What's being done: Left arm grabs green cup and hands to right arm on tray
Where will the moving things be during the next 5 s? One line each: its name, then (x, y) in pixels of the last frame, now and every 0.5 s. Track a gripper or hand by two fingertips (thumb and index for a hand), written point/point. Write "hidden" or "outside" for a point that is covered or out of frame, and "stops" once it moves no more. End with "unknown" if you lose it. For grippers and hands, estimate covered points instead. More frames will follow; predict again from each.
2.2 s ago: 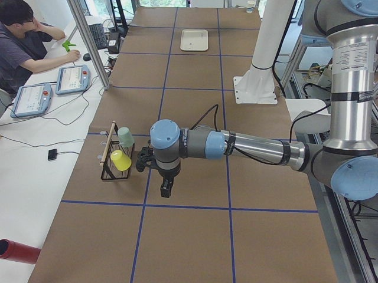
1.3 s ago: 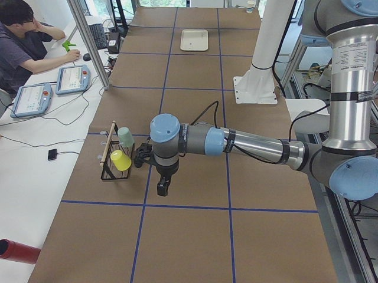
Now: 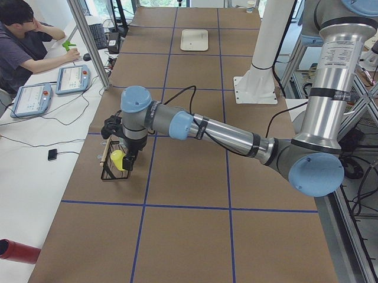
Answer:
robot's left gripper: (133, 171)/(143, 153) (115, 153)/(126, 137) (108, 133)/(118, 120) (111, 129)/(119, 118) (115, 135)/(123, 124) (119, 137)/(126, 126) (121, 137)/(128, 126) stops
robot's right gripper: (180, 8)/(179, 3) (177, 11)/(175, 6) (174, 13)/(172, 8) stops

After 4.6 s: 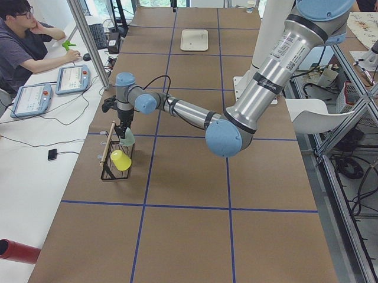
pale green cup: (126, 137) (126, 136) (130, 129) (132, 116) (134, 103) (140, 92) (154, 74) hidden hidden hidden (196, 31)
robot's left gripper: (122, 138)/(129, 129) (123, 137)/(128, 129) (125, 132)/(130, 124) (131, 115)/(136, 107) (131, 106)/(134, 97) (139, 95)/(139, 84) (157, 78)/(155, 66) (172, 65)/(170, 53) (179, 54)/(176, 42) (185, 45)/(180, 33) (194, 43)/(189, 32)
robot's right gripper: (174, 14)/(172, 9) (174, 14)/(172, 9) (174, 14)/(172, 9) (174, 14)/(172, 9) (172, 14)/(170, 9) (167, 18)/(168, 16) (164, 24)/(167, 26) (168, 20)/(170, 27) (179, 18)/(180, 31) (189, 16)/(191, 32) (190, 14)/(193, 30)

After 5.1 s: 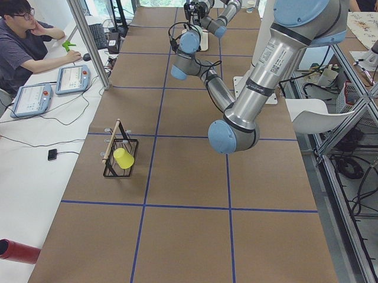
pale green cup: (196, 31) (197, 30) (198, 29) (199, 28) (199, 28) (200, 27) (200, 27) (199, 28) (197, 29) (196, 30) (184, 39)
robot's left gripper: (195, 42)/(190, 31) (197, 37)/(192, 26) (197, 37)/(192, 26) (198, 38)/(193, 27) (199, 37)/(193, 26) (199, 37)/(194, 25) (199, 36)/(194, 25) (200, 36)/(194, 25) (201, 39)/(194, 23) (201, 42)/(195, 25) (198, 49)/(193, 32)
robot's right gripper: (190, 14)/(193, 30) (191, 15)/(194, 31) (193, 17)/(196, 32) (195, 18)/(197, 29) (196, 18)/(198, 29) (196, 19)/(198, 29) (196, 19)/(198, 28) (197, 22)/(197, 26) (197, 24)/(197, 24) (194, 25)/(194, 25) (180, 37)/(180, 37)

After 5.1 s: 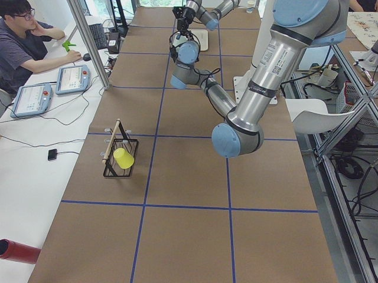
pale green cup: (181, 41) (177, 42) (179, 40) (184, 34) (190, 28) (193, 28) (193, 34) stops
hand on the left: (30, 30)/(32, 22) (30, 30)/(32, 23) (32, 35)/(33, 30) (35, 45)/(35, 44) (39, 54)/(37, 58) (41, 57)/(39, 63) stops
robot's left gripper: (196, 53)/(191, 37) (186, 77)/(184, 61) (170, 99)/(172, 83) (156, 123)/(162, 109) (147, 151)/(158, 137) (141, 176)/(154, 160) (142, 179)/(154, 163) (142, 179)/(155, 163) (149, 190)/(160, 172) (164, 199)/(172, 179) (174, 199)/(179, 178)
robot's right gripper: (177, 40)/(177, 41) (174, 44)/(174, 44) (174, 35)/(174, 35) (182, 30)/(182, 30) (191, 27)/(191, 27) (193, 32)/(193, 32) (193, 36)/(193, 35) (193, 35)/(192, 29) (190, 24)/(188, 18) (187, 12)/(185, 7) (189, 7)/(187, 2)

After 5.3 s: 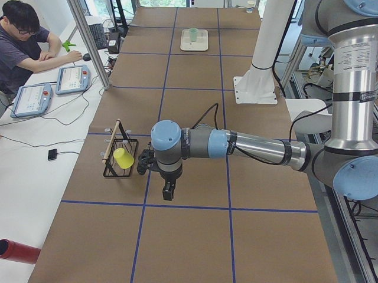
hand on the right: (77, 51)/(82, 55) (77, 51)/(82, 55) (77, 51)/(82, 55) (77, 51)/(82, 55) (76, 52)/(81, 55) (70, 55)/(75, 59) (46, 71)/(48, 75) (23, 85)/(23, 90) (24, 83)/(24, 88) (26, 82)/(26, 86) (27, 81)/(27, 85)

